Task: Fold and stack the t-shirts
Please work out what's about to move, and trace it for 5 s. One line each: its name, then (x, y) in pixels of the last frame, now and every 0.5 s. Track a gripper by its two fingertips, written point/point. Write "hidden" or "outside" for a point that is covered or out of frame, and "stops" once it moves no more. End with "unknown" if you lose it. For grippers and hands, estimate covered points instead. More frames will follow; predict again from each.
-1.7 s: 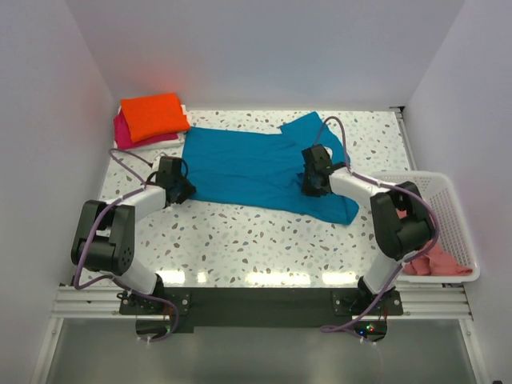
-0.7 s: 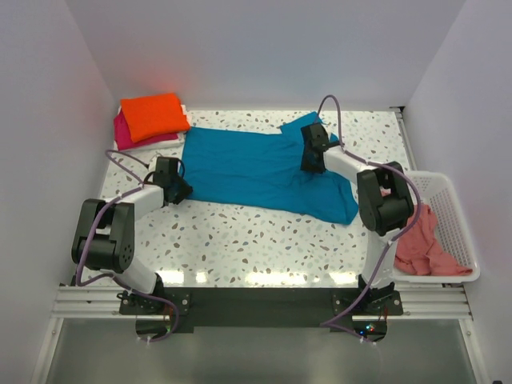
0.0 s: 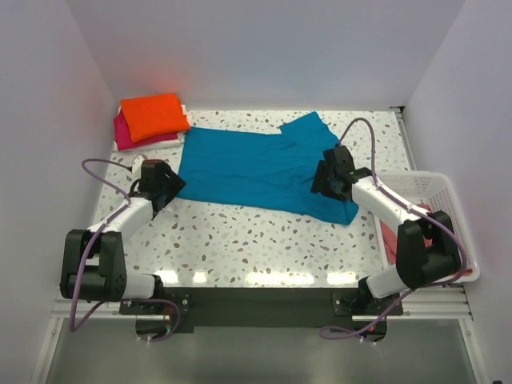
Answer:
teal t-shirt: (272, 168) (272, 168) (270, 169) (261, 178) (259, 197) (261, 205) (261, 205) (261, 205) (261, 205) (261, 203) (262, 200)
robot's left gripper: (171, 194)/(182, 182) (171, 199)/(181, 188) (176, 192)/(177, 191) (159, 208)/(160, 208) (153, 224)/(158, 217) (138, 176)/(152, 164) (159, 164)/(170, 158) (165, 165)/(174, 162) (167, 164)/(172, 162) (169, 156)/(171, 155) (171, 141)/(172, 141)
robot's right gripper: (315, 190)/(333, 195) (323, 209)/(343, 219) (334, 214)/(342, 219) (339, 214)/(339, 214) (346, 227)/(352, 230) (324, 174)/(343, 182) (307, 138)/(321, 140) (306, 142)/(320, 143) (304, 143)/(308, 143) (308, 141)/(308, 141) (313, 128)/(313, 128)

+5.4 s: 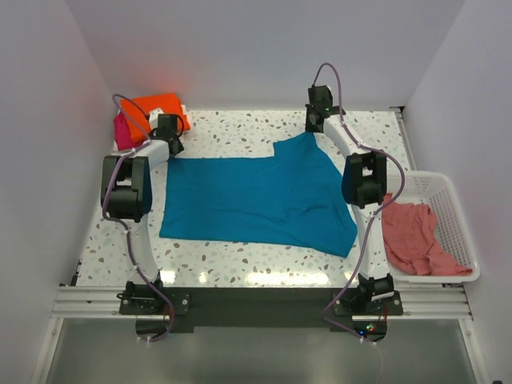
robot's left gripper: (166, 153)/(175, 148) (167, 158)/(176, 154) (172, 159)/(173, 158) (174, 143)/(174, 143) (174, 146)/(174, 146) (170, 153)/(170, 153) (167, 168)/(167, 168) (166, 182)/(166, 182) (159, 187)/(171, 179) (192, 189)/(203, 184) (194, 187)/(204, 182)
robot's right gripper: (314, 129)/(314, 129) (314, 135)/(314, 135) (314, 139)/(314, 139) (320, 129)/(320, 129) (325, 127)/(325, 127) (328, 153)/(328, 153) (330, 167)/(330, 167) (334, 190)/(334, 190) (327, 202)/(340, 208) (307, 188)/(319, 190) (298, 187)/(309, 188)

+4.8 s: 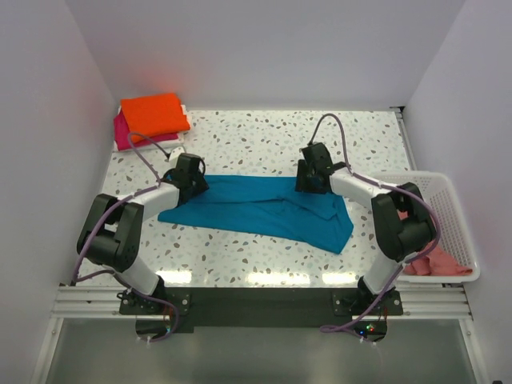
teal t-shirt: (262, 206) (262, 206) (262, 206) (262, 206) (262, 206) (262, 206) (262, 208) (261, 209) (260, 205) (258, 190) (259, 185)
robot's left gripper: (194, 190)/(204, 185) (194, 187)/(204, 182) (194, 188)/(204, 183) (195, 189)/(204, 185) (195, 189)/(205, 185) (195, 189)/(205, 185) (195, 189)/(205, 185) (197, 189)/(208, 184) (189, 193)/(201, 187) (190, 208)/(201, 201) (214, 222)/(232, 218)
robot's right gripper: (299, 188)/(312, 189) (301, 188)/(304, 188) (302, 189)/(304, 189) (291, 180)/(298, 181) (290, 187)/(294, 187) (294, 190)/(294, 190) (289, 208)/(289, 208) (282, 210)/(291, 209) (307, 210)/(319, 212) (299, 171)/(309, 174) (290, 143)/(310, 144)

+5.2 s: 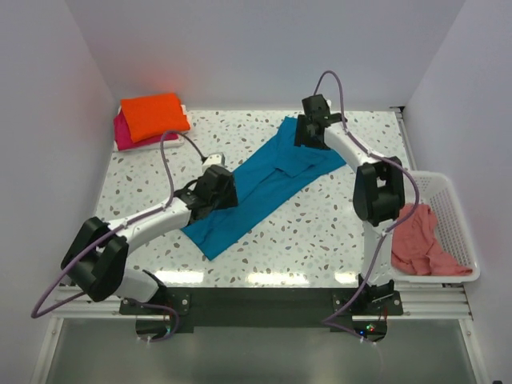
teal t-shirt: (261, 186) (262, 187) (272, 189) (286, 187) (286, 187) (286, 187) (286, 187) (286, 187) (286, 189) stops
robot's left gripper: (220, 200)/(236, 198) (220, 208)/(229, 210) (256, 222)/(267, 226) (261, 214)/(277, 219) (240, 233)/(251, 236) (246, 242)/(254, 246) (243, 248)/(251, 252) (244, 250)/(247, 252) (242, 253)/(242, 253) (240, 259)/(240, 259) (236, 256)/(246, 260)
robot's right gripper: (301, 145)/(320, 148) (305, 162)/(312, 163) (301, 143)/(316, 144) (302, 133)/(326, 135) (293, 207)/(308, 207) (287, 249)/(297, 248) (288, 261)/(298, 259) (294, 266)/(298, 265) (299, 267)/(299, 267) (302, 271)/(304, 271) (299, 272)/(310, 272)

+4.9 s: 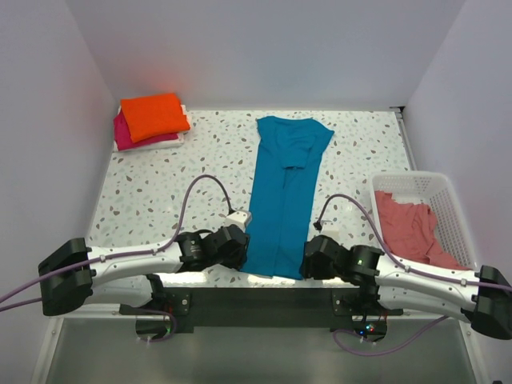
teal t-shirt: (285, 193) (285, 193) (285, 193) (285, 190) (286, 177) (287, 170) (287, 167) stops
robot's left gripper: (236, 255)/(246, 259) (234, 265)/(245, 269) (244, 270)/(244, 270) (251, 250)/(251, 250) (262, 206)/(262, 206) (262, 181)/(262, 181) (262, 167)/(262, 167) (252, 159)/(265, 158) (263, 162)/(264, 162) stops
robot's right gripper: (300, 271)/(311, 271) (296, 275)/(304, 276) (299, 276)/(299, 276) (298, 259)/(298, 259) (305, 219)/(305, 219) (309, 188)/(309, 188) (310, 179)/(310, 179) (305, 169)/(320, 175) (300, 169)/(305, 170) (302, 165)/(306, 166) (304, 164)/(310, 166)

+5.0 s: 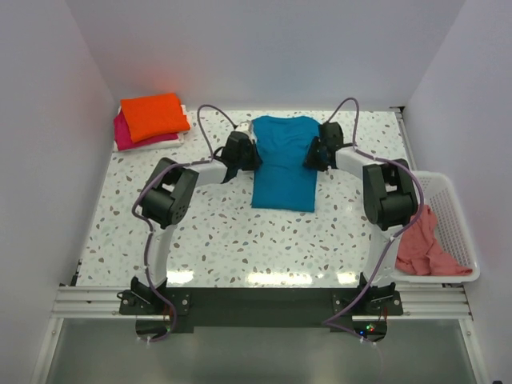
teal t-shirt: (286, 163) (279, 187) (278, 196) (273, 195) (270, 196) (270, 197) (270, 197) (270, 197) (269, 204) (267, 211) (268, 204)
robot's left gripper: (259, 162)/(261, 161) (231, 200)/(234, 200) (232, 222)/(237, 222) (242, 239)/(247, 239) (230, 243)/(243, 244) (226, 248)/(240, 248) (230, 248)/(242, 248) (234, 246)/(244, 246) (241, 250)/(241, 250) (234, 262)/(234, 262) (233, 225)/(233, 225)
robot's right gripper: (304, 165)/(310, 167) (292, 204)/(299, 206) (293, 205)/(303, 206) (284, 190)/(293, 191) (292, 188)/(311, 190) (299, 233)/(312, 236) (295, 246)/(305, 249) (289, 247)/(297, 250) (295, 252)/(295, 252) (297, 259)/(297, 259) (300, 228)/(300, 228)

